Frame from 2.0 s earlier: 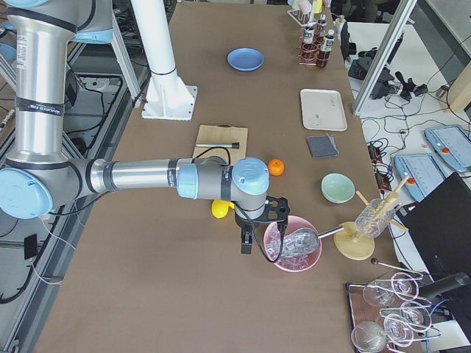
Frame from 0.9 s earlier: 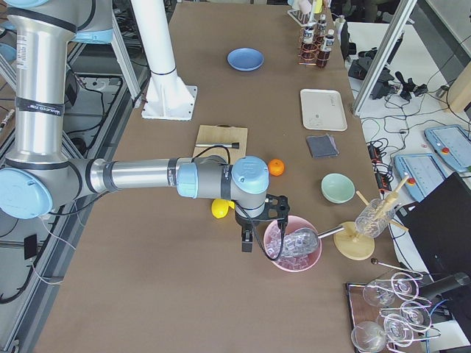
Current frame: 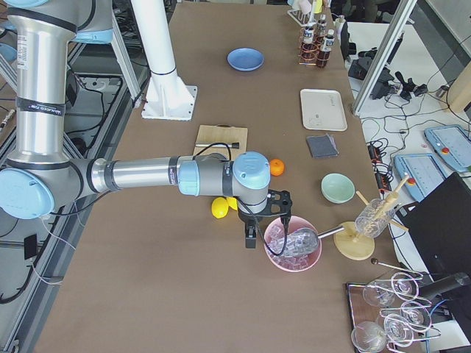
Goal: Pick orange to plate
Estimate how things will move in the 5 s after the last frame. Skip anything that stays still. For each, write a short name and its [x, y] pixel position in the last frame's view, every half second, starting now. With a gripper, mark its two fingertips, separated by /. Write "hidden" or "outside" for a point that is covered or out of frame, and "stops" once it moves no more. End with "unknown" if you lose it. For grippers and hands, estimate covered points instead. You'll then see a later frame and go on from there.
blue plate: [245, 59] [245, 59] [245, 59] [245, 59] [245, 59] [246, 60] [248, 62] [251, 64] [256, 76] [263, 94] [265, 98]
robot's left gripper: outside outside [259, 20]/[256, 24] [253, 36]/[251, 40] [248, 45]/[247, 49] [247, 50]/[246, 52] [246, 53]/[246, 54] [249, 53]/[249, 53] [259, 69]/[259, 69] [263, 85]/[263, 85] [265, 88]/[265, 88]
robot's right gripper: [252, 216]/[252, 243] [258, 211]/[261, 236] [262, 200]/[262, 225] [263, 183]/[262, 205] stops

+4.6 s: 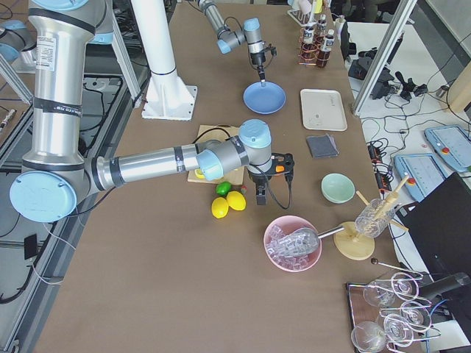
orange fruit: [276, 167] [276, 167] [276, 167] [276, 167] [276, 167] [276, 167] [276, 167] [276, 167] [276, 167] [277, 162] [277, 143]
robot's left gripper: [263, 86]/[263, 86] [265, 87]/[265, 88] [274, 63]/[274, 67] [281, 24]/[279, 29] outside/[275, 3] outside/[266, 3] stops
robot's right gripper: [263, 180]/[263, 202] [264, 180]/[263, 202] [269, 170]/[271, 192] [271, 165]/[273, 185] [275, 157]/[276, 177] [278, 152]/[278, 169] [282, 155]/[282, 171] [278, 157]/[278, 172] [275, 160]/[276, 175] [274, 161]/[275, 174] [278, 139]/[278, 151]

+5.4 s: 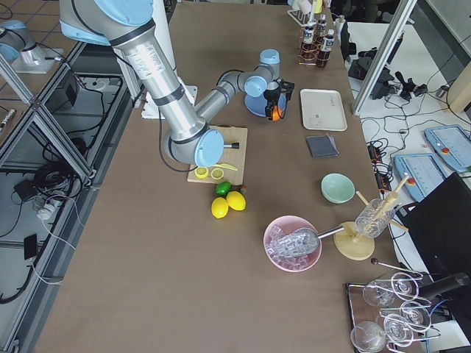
orange fruit: [275, 113] [267, 99] [262, 101] stops
robot's right gripper: [274, 110]/[271, 120] [268, 96]/[263, 105] [263, 98]/[258, 106] [265, 95]/[262, 105] [285, 92]/[282, 103] [304, 120]/[306, 134] [291, 178]/[298, 197] [272, 221]/[275, 244] [265, 229]/[265, 253] [261, 227]/[261, 251] [261, 226]/[261, 250]

